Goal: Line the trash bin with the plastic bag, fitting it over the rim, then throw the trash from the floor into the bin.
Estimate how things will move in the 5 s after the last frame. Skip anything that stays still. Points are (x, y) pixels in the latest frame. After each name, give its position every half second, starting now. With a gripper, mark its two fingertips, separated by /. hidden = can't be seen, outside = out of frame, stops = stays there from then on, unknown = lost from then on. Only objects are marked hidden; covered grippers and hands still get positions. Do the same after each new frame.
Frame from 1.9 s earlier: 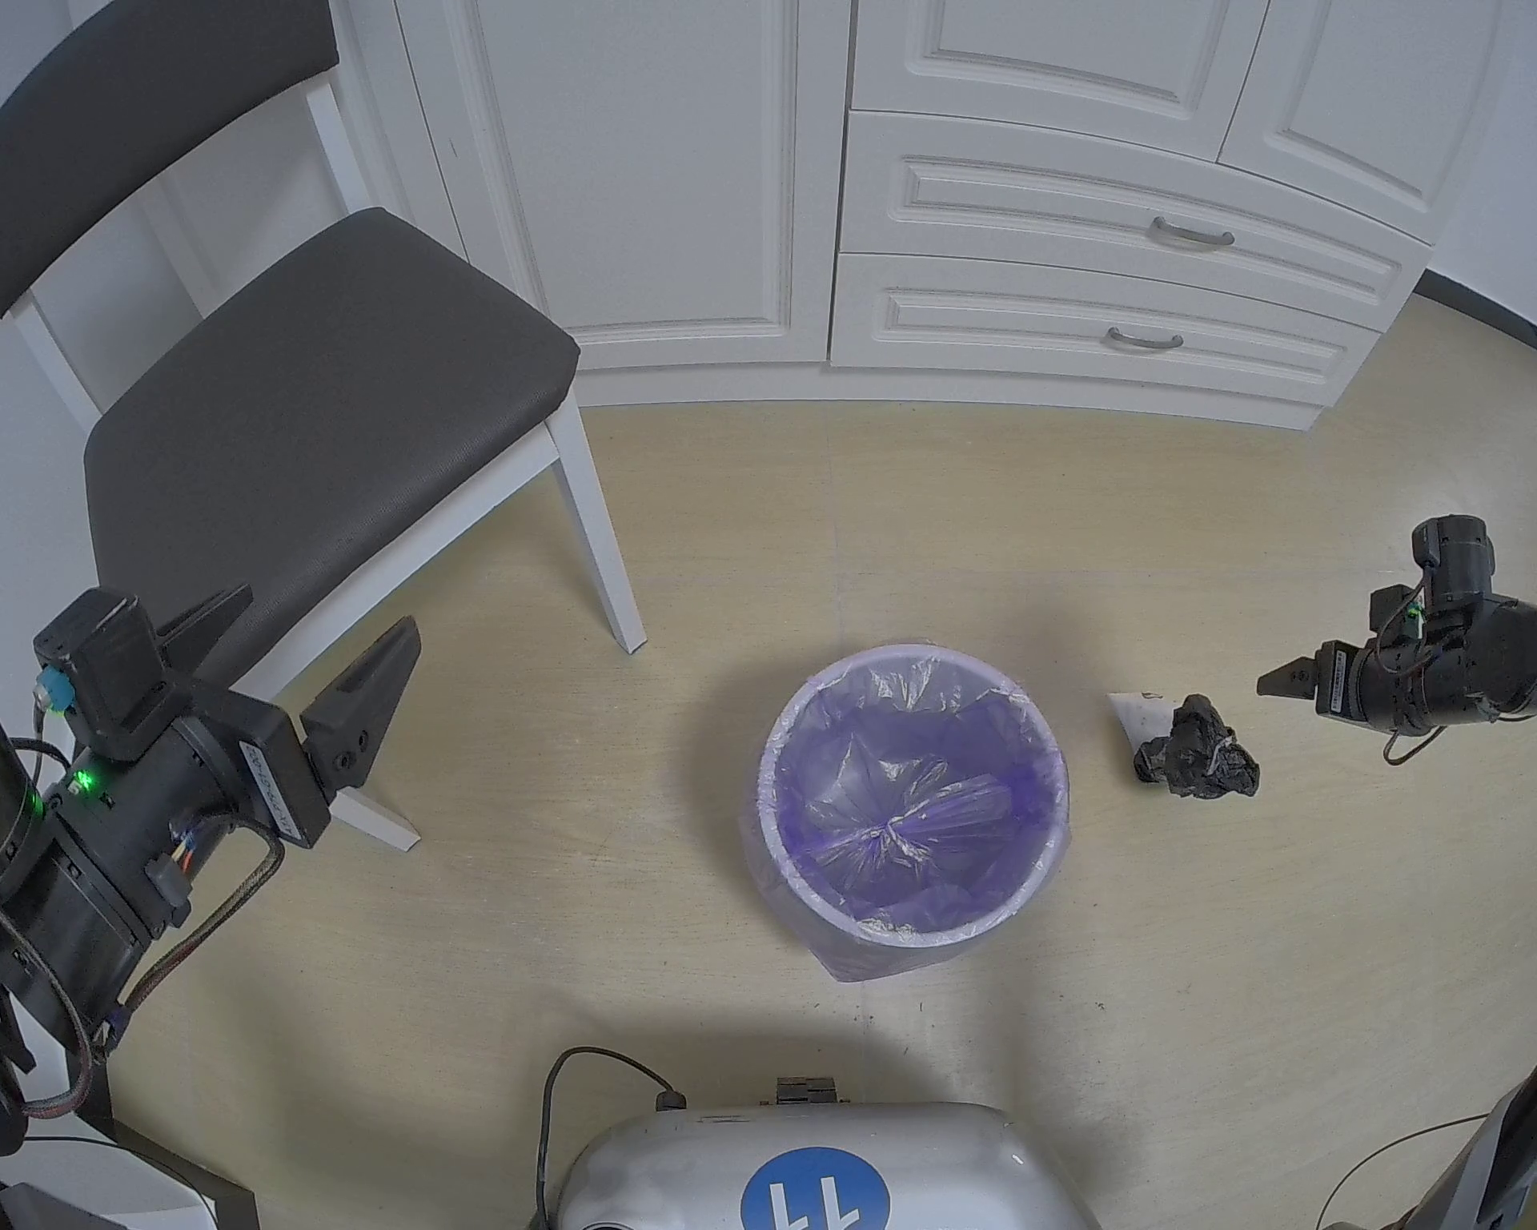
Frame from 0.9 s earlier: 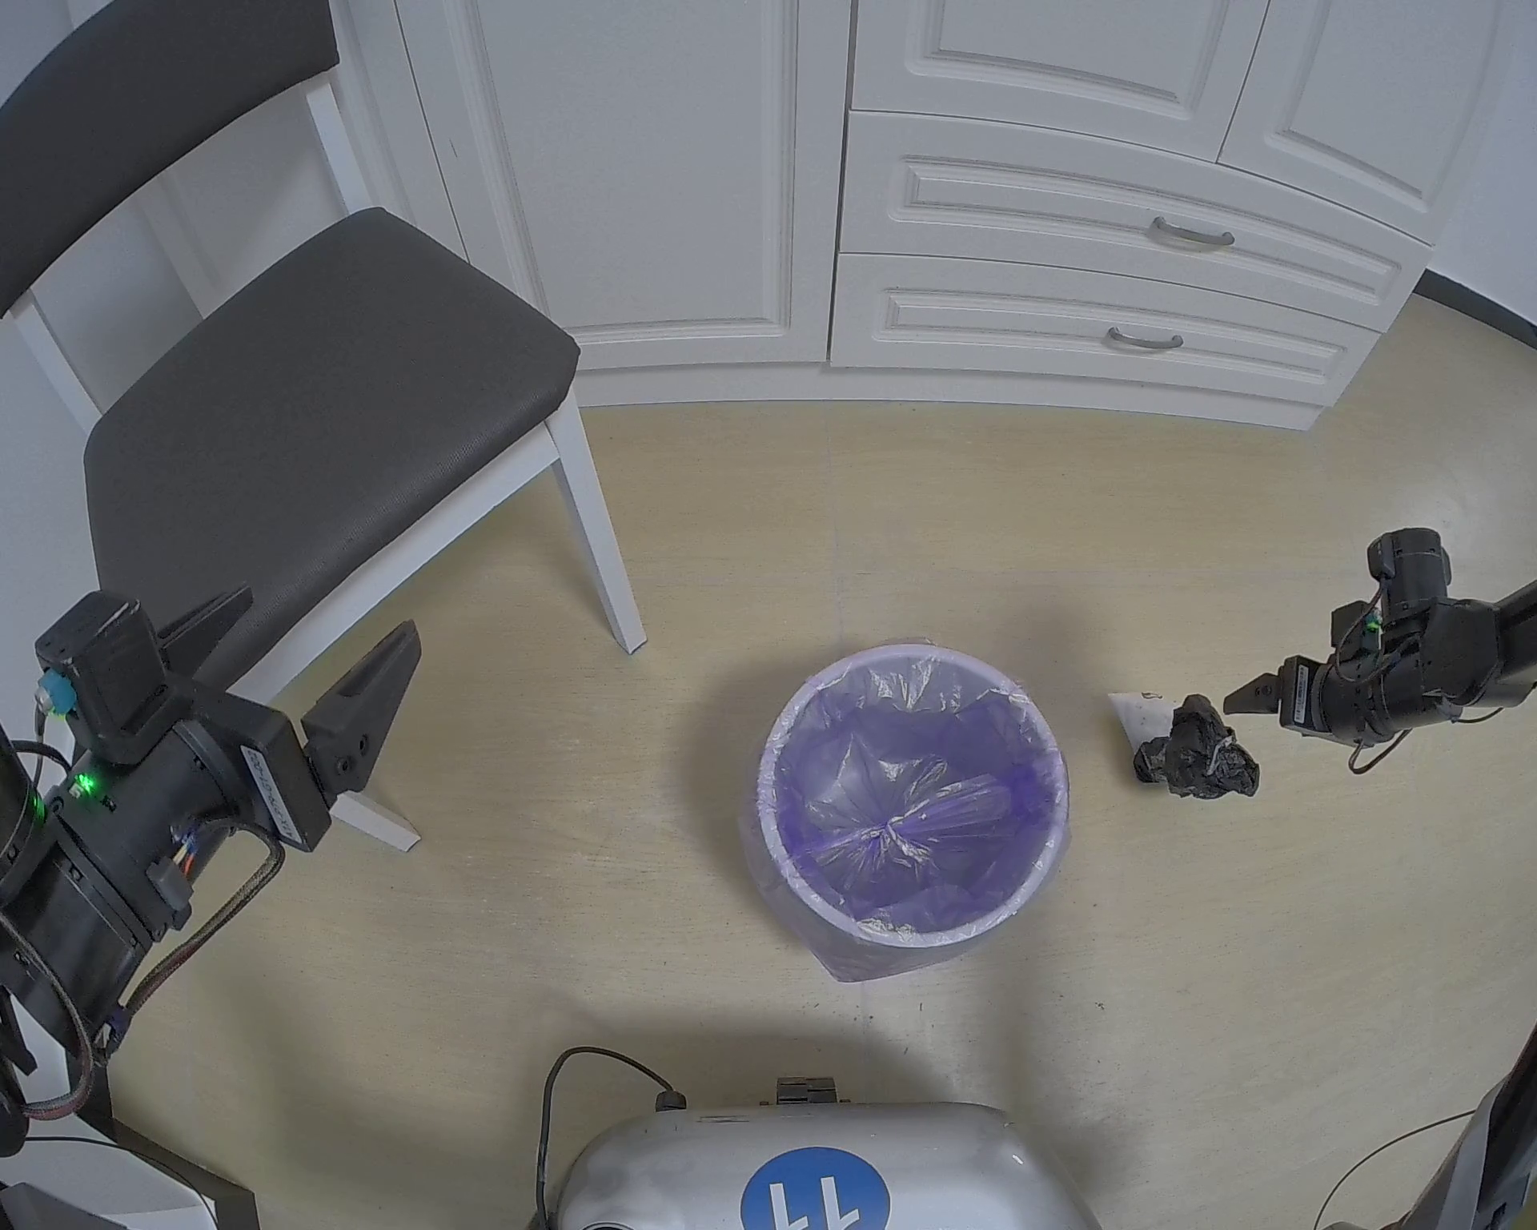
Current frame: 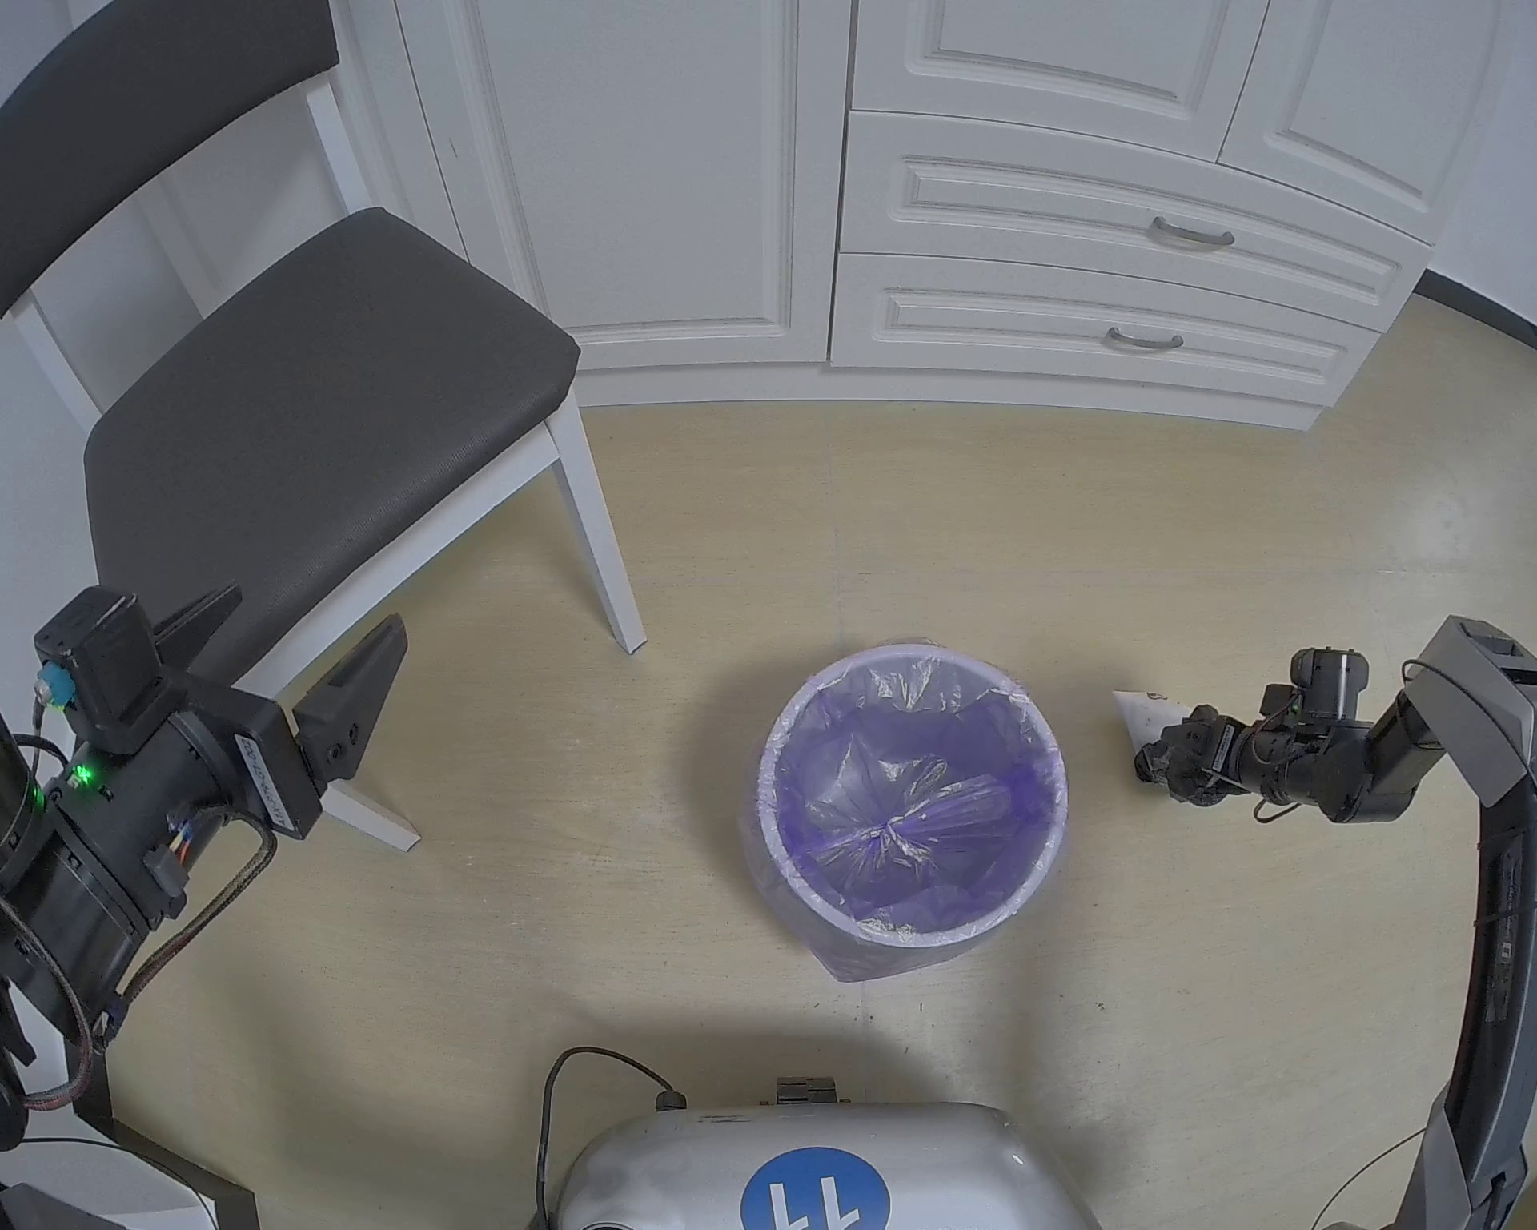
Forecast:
crumpled black and white trash: (1186, 747) (1183, 742) (1172, 733) (1178, 747) (1208, 692) (1219, 612) (1218, 561) (1167, 588) (1061, 675) (984, 745) (958, 776)
robot's left gripper: (243, 602)/(400, 636) (244, 605)/(402, 640) (246, 606)/(403, 642) (246, 606)/(403, 642) (242, 606)/(400, 645) (231, 564)/(385, 576) (227, 564)/(380, 574) (218, 564)/(370, 576) (209, 563)/(361, 579) (211, 572)/(363, 590) (210, 583)/(364, 613)
robot's right gripper: (1169, 739)/(1229, 766) (1160, 744)/(1218, 774) (1185, 763)/(1190, 765) (1191, 767)/(1194, 769) (1227, 708)/(1231, 710) (1250, 625)/(1254, 627) (1263, 573)/(1267, 575) (1234, 607)/(1239, 608) (1099, 701)/(1106, 700) (1032, 784)/(1039, 782) (1012, 812)/(1019, 810)

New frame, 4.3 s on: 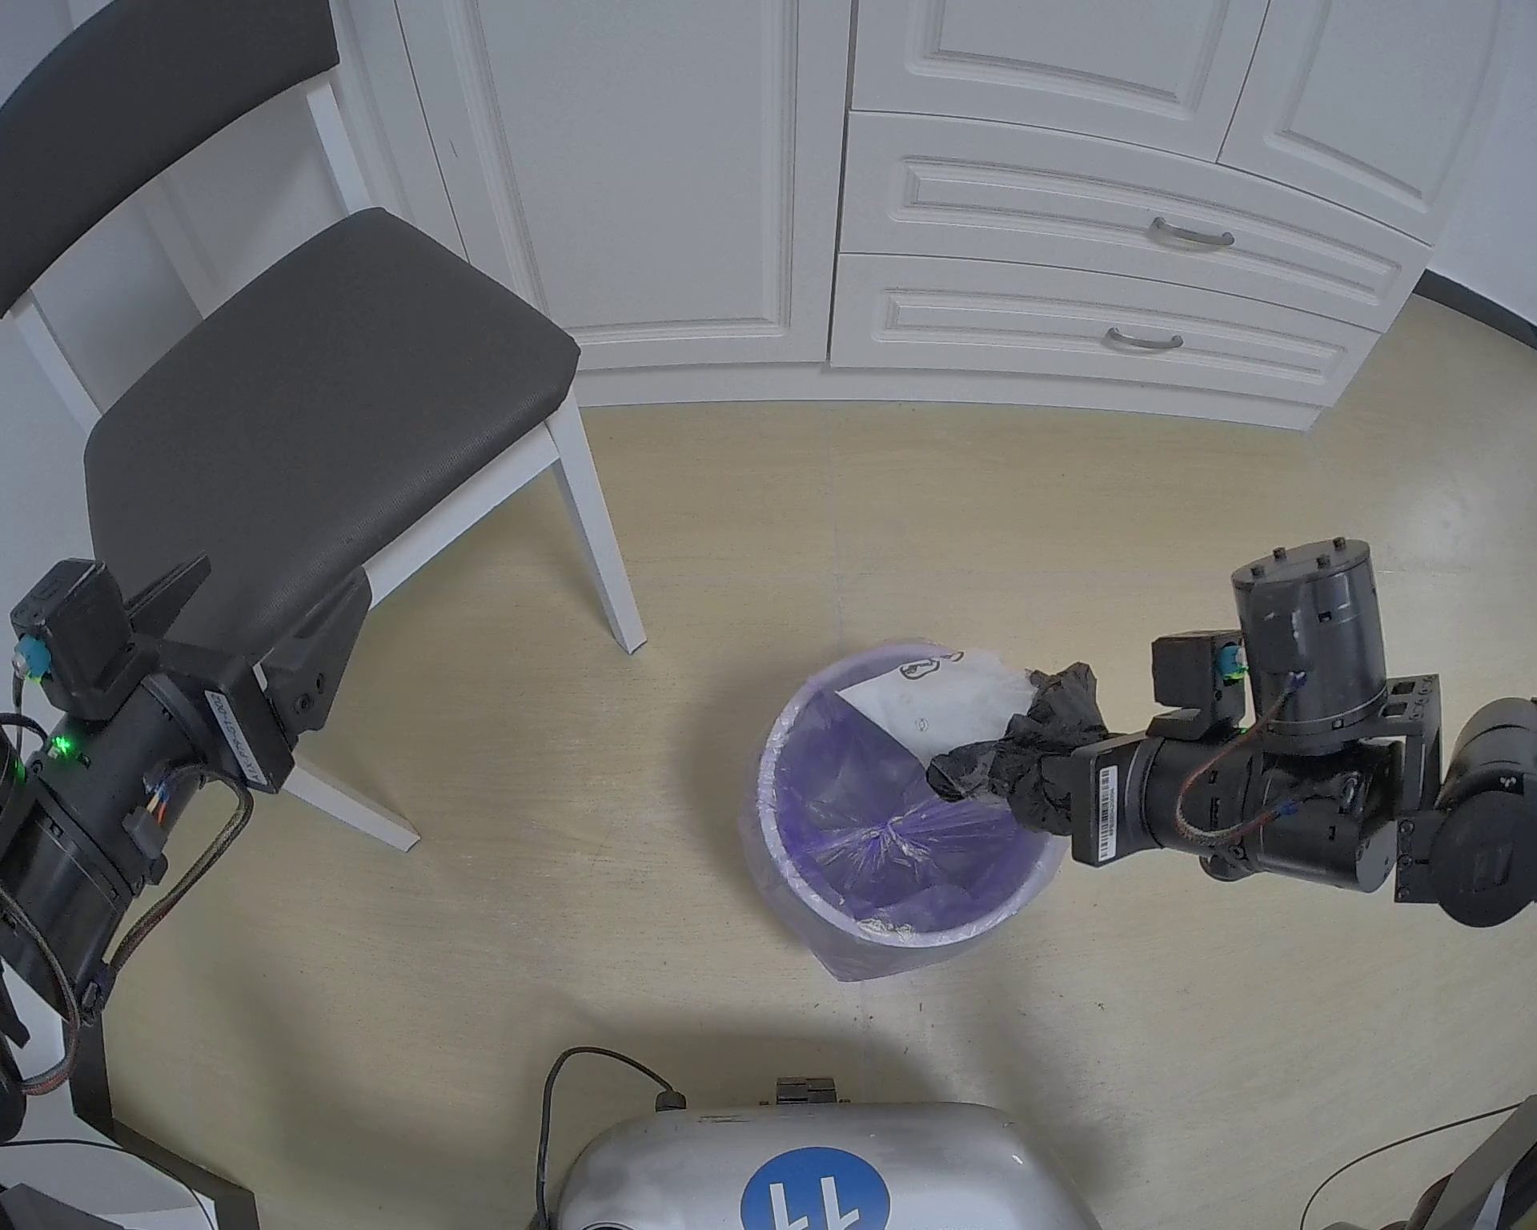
crumpled black and white trash: (994, 733) (968, 764) (957, 782) (949, 810) (937, 850) (929, 843) (913, 757) (921, 811) (909, 816) (915, 834) (901, 812)
robot's left gripper: (212, 571)/(364, 589) (213, 574)/(365, 593) (202, 590)/(354, 623) (200, 593)/(352, 626) (200, 593)/(353, 626) (200, 591)/(352, 623) (201, 594)/(354, 627) (198, 592)/(350, 626) stops
robot's right gripper: (1049, 765)/(1057, 763) (1014, 808)/(1021, 806) (1011, 816)/(1019, 814) (996, 832)/(1003, 830) (997, 887)/(1004, 885) (975, 865)/(982, 863) (941, 765)/(948, 766) (957, 833)/(963, 832) (916, 818)/(923, 818) (921, 863)/(928, 863) (904, 817)/(911, 818)

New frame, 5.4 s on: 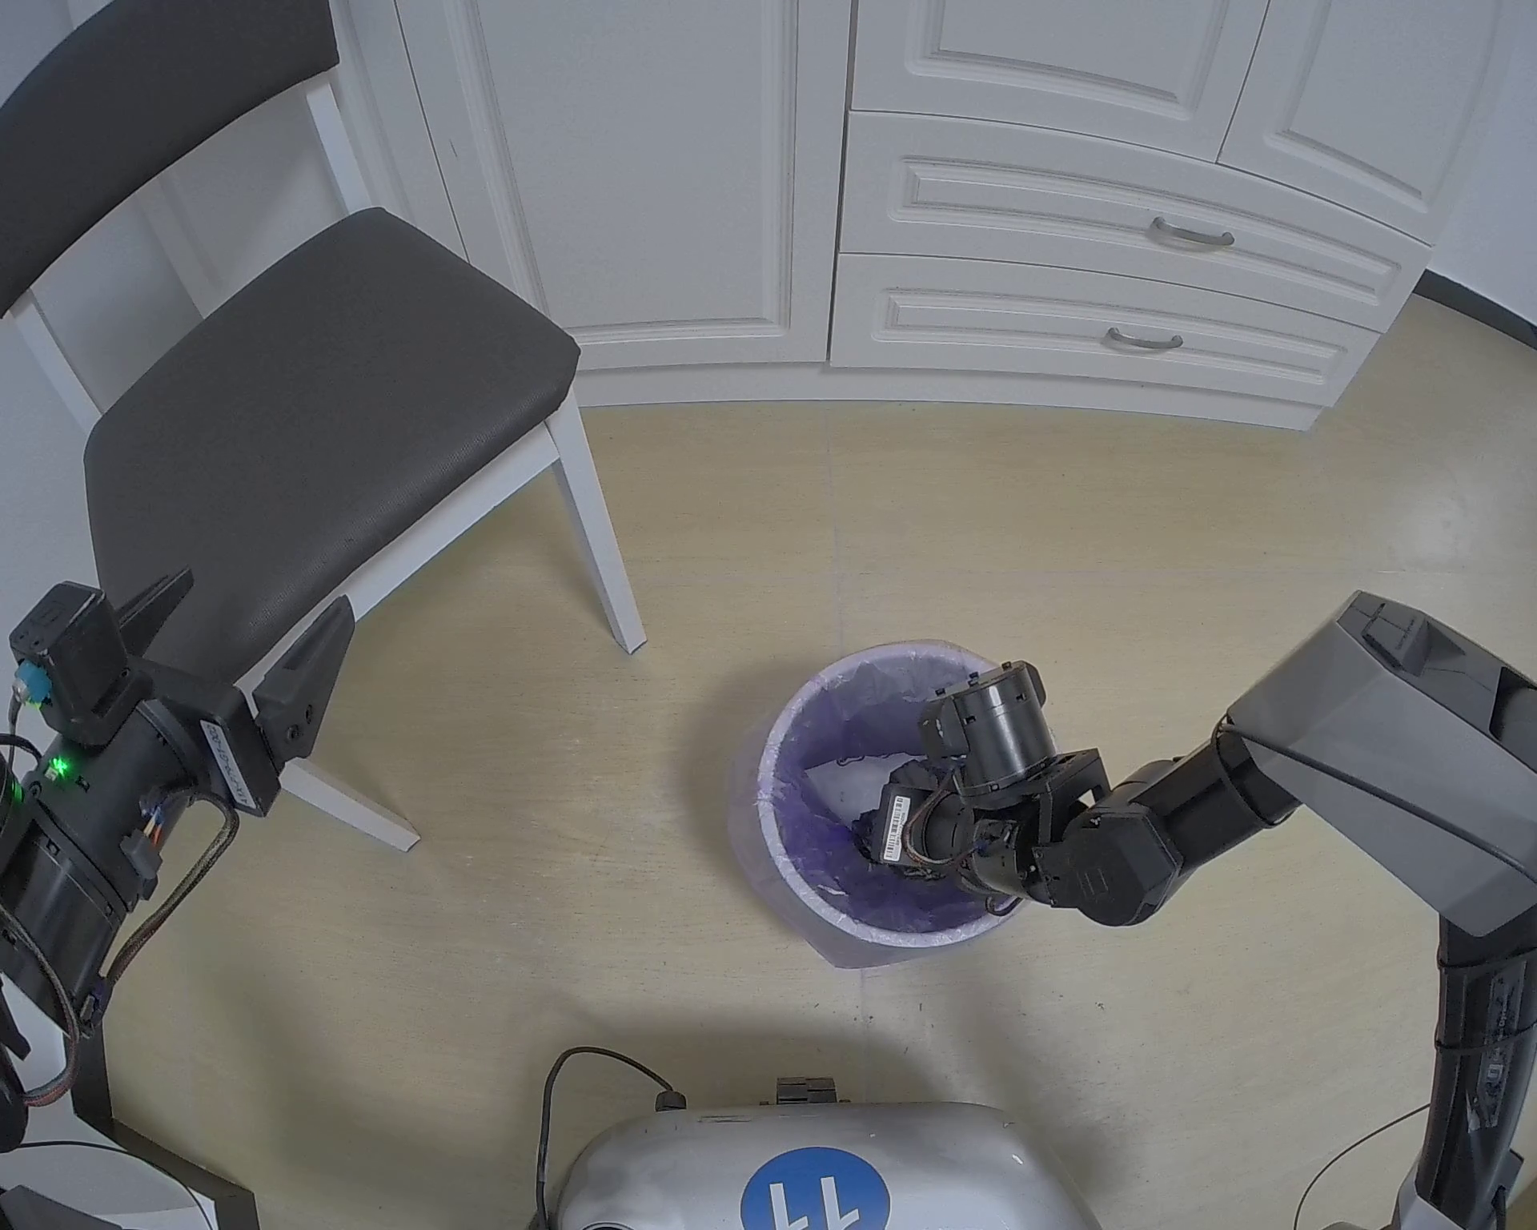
robot's left gripper: (194, 585)/(347, 617) (198, 586)/(350, 619) (198, 587)/(350, 619) (198, 586)/(350, 619) (197, 586)/(349, 618) (197, 585)/(349, 617) (198, 590)/(350, 623) (167, 630)/(306, 649) (219, 610)/(344, 589) (264, 519)/(391, 501) (74, 412)/(194, 379)
robot's right gripper: (904, 824)/(910, 824) (900, 833)/(906, 834) (907, 821)/(914, 822) (909, 826)/(916, 826) (856, 818)/(965, 832) (859, 792)/(976, 809) (938, 793)/(1065, 773) (1182, 696)/(1290, 677) (1220, 575)/(1320, 595) (1241, 509)/(1342, 527) (1440, 376)/(1526, 419)

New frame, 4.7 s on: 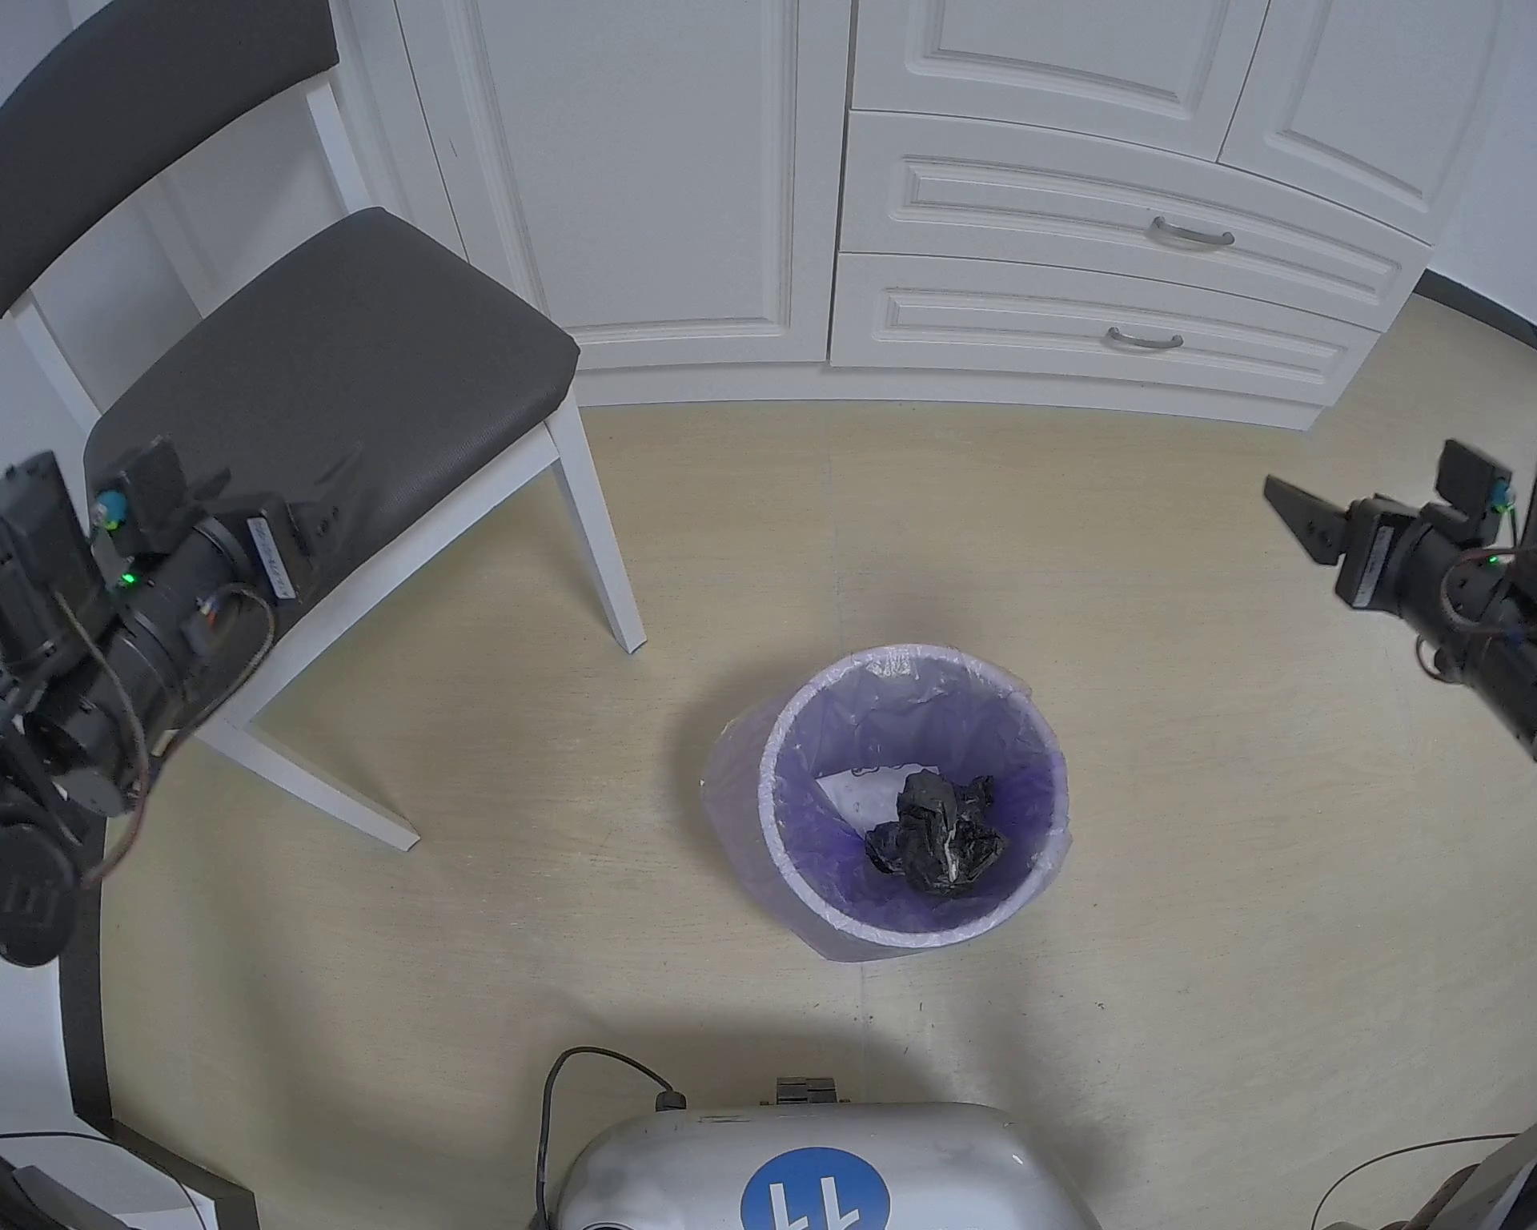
robot's left gripper: (226, 478)/(356, 458) outside/(58, 287) outside outside outside outside outside (22, 1013)/(120, 1043) (71, 1036)/(181, 1093) stops
robot's right gripper: (1278, 480)/(1380, 498) outside outside outside outside outside outside outside outside (1515, 961)/outside (1462, 1013)/outside

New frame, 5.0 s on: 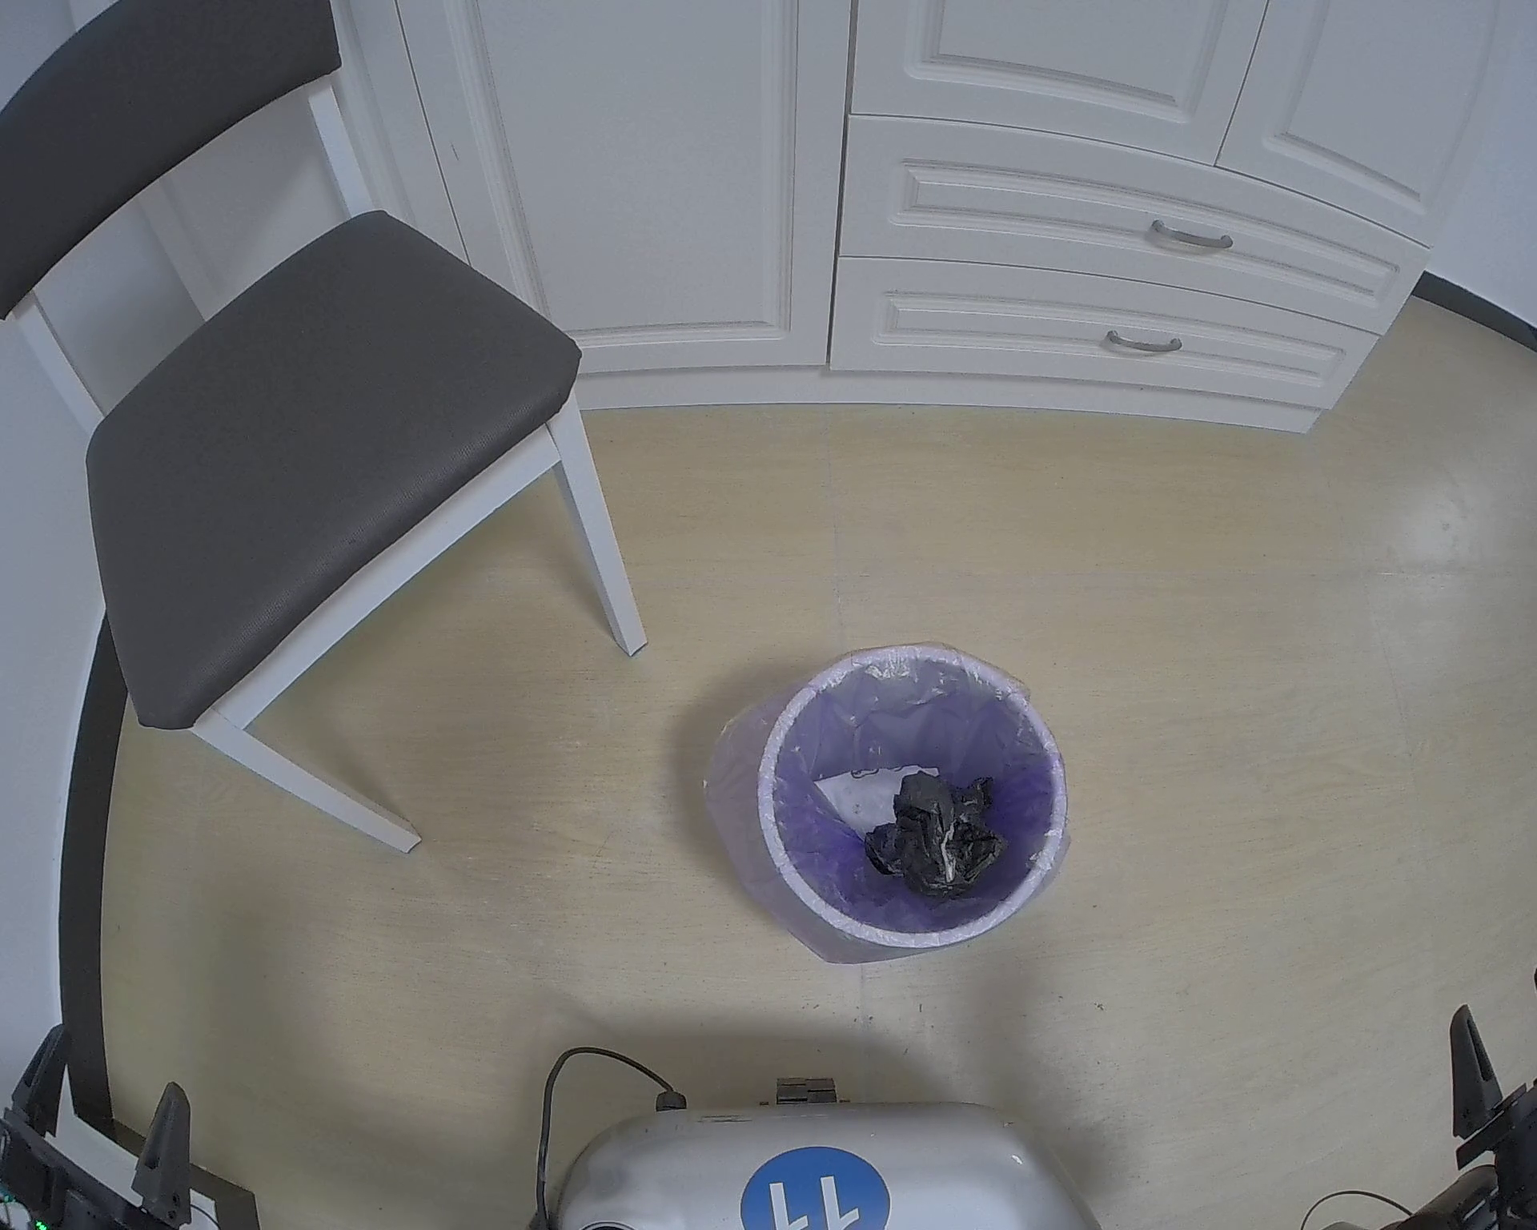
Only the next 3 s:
robot's right gripper: (1462, 1013)/outside (1426, 1052)/(1509, 997) stops

